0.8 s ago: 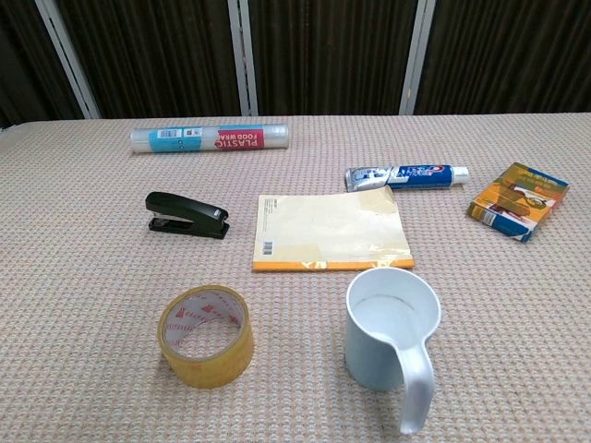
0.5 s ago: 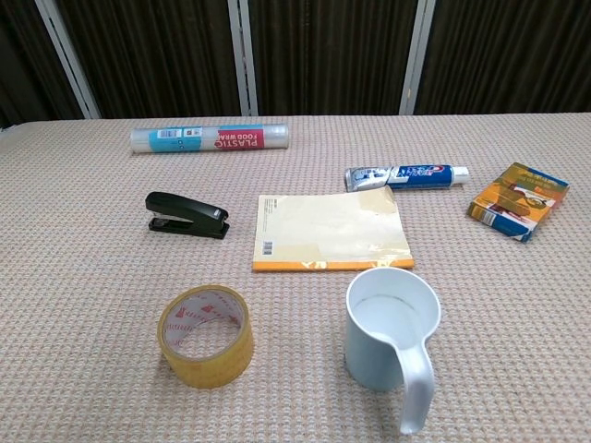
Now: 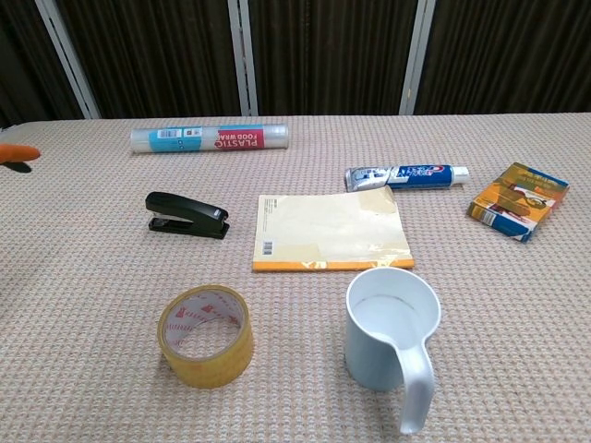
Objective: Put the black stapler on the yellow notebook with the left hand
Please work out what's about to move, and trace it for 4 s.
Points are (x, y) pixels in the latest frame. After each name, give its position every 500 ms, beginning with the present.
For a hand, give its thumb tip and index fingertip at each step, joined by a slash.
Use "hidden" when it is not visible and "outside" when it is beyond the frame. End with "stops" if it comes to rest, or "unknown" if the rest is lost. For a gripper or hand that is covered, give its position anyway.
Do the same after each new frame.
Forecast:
black stapler: (187, 215) (187, 215) (187, 215) (188, 217) (190, 212) (248, 191) (322, 207) (331, 225) (331, 225)
left robot hand with orange fingertips: (0, 233)/(39, 153) (105, 223)/(137, 149) (168, 227)/(195, 166) (198, 230)/(209, 199) (211, 220)/(214, 195) (270, 198)/(272, 172) (346, 215)/(348, 189) (354, 244)/(380, 158) (268, 193)/(314, 86)

